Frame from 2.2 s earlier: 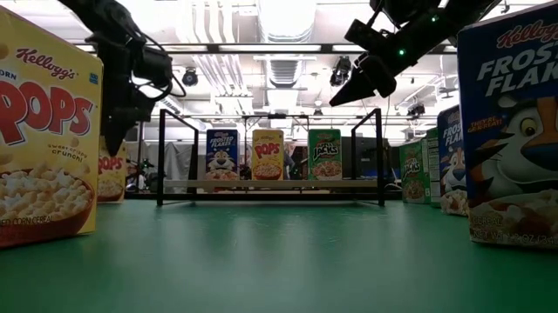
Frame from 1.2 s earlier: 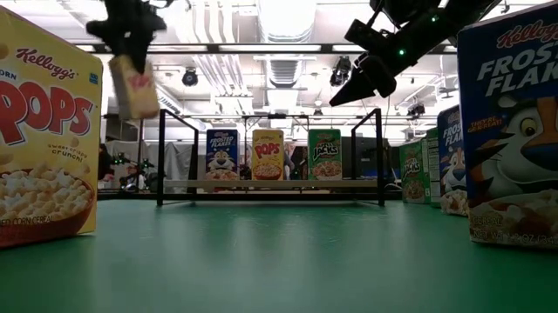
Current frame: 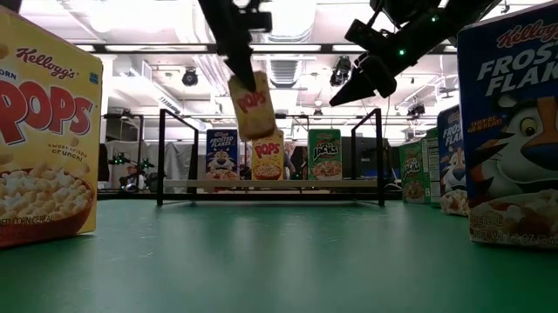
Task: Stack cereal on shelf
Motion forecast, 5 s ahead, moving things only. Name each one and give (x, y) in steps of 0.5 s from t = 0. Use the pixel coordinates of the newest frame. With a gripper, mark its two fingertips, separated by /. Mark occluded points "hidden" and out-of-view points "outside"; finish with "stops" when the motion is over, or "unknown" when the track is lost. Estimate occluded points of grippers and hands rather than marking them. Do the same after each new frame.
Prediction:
yellow Corn Pops box: (252, 106) (256, 120) (261, 133) (265, 145) (268, 147) (271, 149) stops
robot's left gripper: (252, 87)/(252, 89) (261, 106)/(260, 110) (267, 121)/(266, 124) (266, 124)/(265, 128) (266, 124)/(266, 128) (262, 116)/(261, 119) (257, 100)/(256, 102) (250, 90)/(250, 91) (252, 101)/(253, 102) (254, 109)/(254, 110) (257, 122)/(258, 123)
robot's right gripper: (330, 103)/(330, 103) (331, 104)/(331, 103) (330, 104)/(331, 103) (331, 104)/(331, 103) (332, 106)/(332, 106) (332, 106)/(332, 106) (332, 106)/(332, 106) (326, 97)/(326, 97) (311, 74)/(311, 74) (294, 113)/(294, 113) (295, 130)/(295, 130)

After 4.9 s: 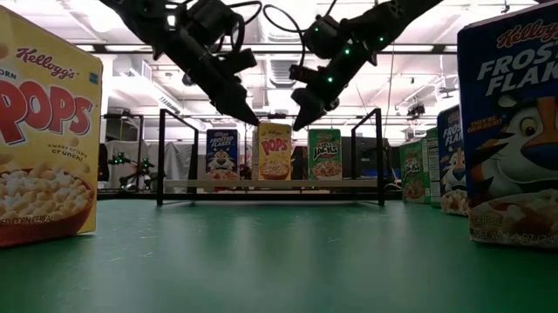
robot's left gripper: (256, 122)/(257, 123) (255, 123)/(256, 124) (248, 127)/(249, 128) (248, 127)/(249, 128) (243, 135)/(244, 136) (250, 136)/(251, 137) (249, 136)/(251, 137) (250, 138)/(251, 139) (257, 149)/(258, 150) stops
robot's right gripper: (295, 129)/(295, 129) (290, 129)/(290, 129) (290, 129)/(290, 129) (289, 127)/(289, 127) (298, 129)/(298, 129) (284, 141)/(284, 141) stops

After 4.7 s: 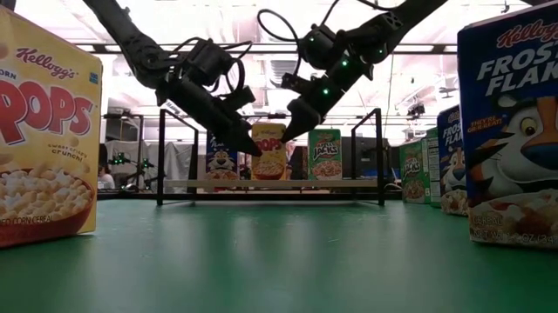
robot's left gripper: (259, 152)/(260, 153) (255, 152)/(256, 153) (255, 152)/(256, 153) (254, 149)/(255, 150) (256, 97)/(257, 97) (242, 56)/(242, 56) (240, 60)/(240, 60) (233, 69)/(233, 70) stops
robot's right gripper: (284, 141)/(284, 141) (284, 140)/(284, 140) (285, 140)/(285, 140) (287, 135)/(287, 135) (302, 91)/(302, 91) (392, 91)/(395, 92) (406, 115)/(421, 115) (407, 137)/(424, 134) (409, 147)/(422, 144) (406, 147)/(419, 145) (409, 136)/(425, 133)

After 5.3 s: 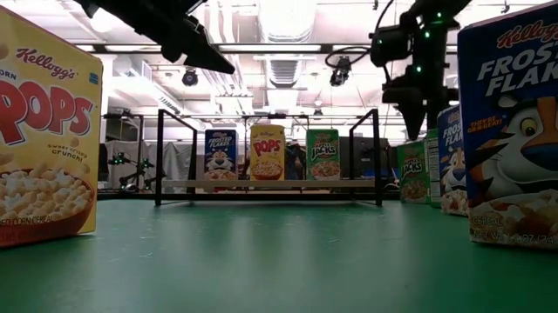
green Apple Jacks box: (416, 172) (416, 172) (416, 172) (418, 171) (412, 122) (381, 71) (356, 89) (340, 120) (327, 146) (324, 148) (321, 150)
robot's right gripper: (414, 141)/(429, 138) (420, 154)/(433, 152) (414, 148)/(424, 146) (419, 146)/(427, 145) (408, 101)/(416, 100) (382, 51)/(390, 53) (341, 51)/(345, 56) (328, 112)/(328, 112) (327, 121)/(326, 120) (320, 120)/(321, 119) (315, 103)/(318, 103)

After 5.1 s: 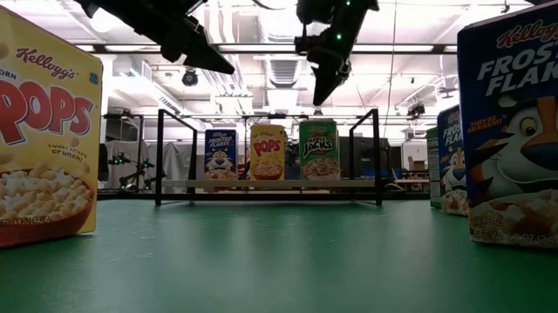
robot's right gripper: (316, 106)/(318, 106) (316, 122)/(317, 122) (322, 126)/(322, 125) (322, 121)/(322, 120) (323, 114)/(323, 114) (334, 135)/(334, 135) (319, 138)/(319, 138) (317, 135)/(317, 135) (322, 138)/(323, 138) (325, 139)/(325, 139) (331, 143)/(332, 143)

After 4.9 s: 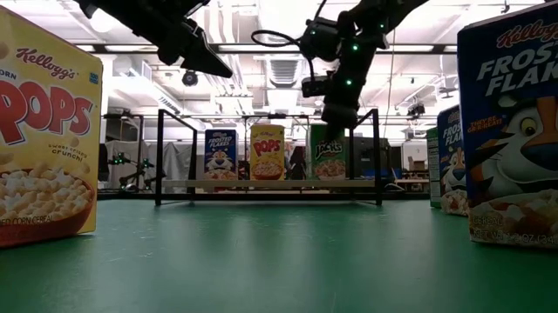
robot's left gripper: (231, 74)/(231, 75) (231, 74)/(231, 75) (231, 74)/(231, 75) (231, 74)/(231, 75) (230, 74)/(230, 75) (228, 78)/(229, 78) (222, 86)/(223, 84) (190, 47)/(192, 42) (107, 27)/(119, 14) (39, 45)/(82, 23) (32, 57)/(74, 37)
robot's right gripper: (329, 142)/(329, 142) (329, 142)/(329, 142) (327, 141)/(327, 141) (328, 141)/(328, 141) (319, 118)/(319, 118) (322, 83)/(322, 83) (335, 86)/(335, 86) (314, 42)/(314, 42) (316, 49)/(316, 49) stops

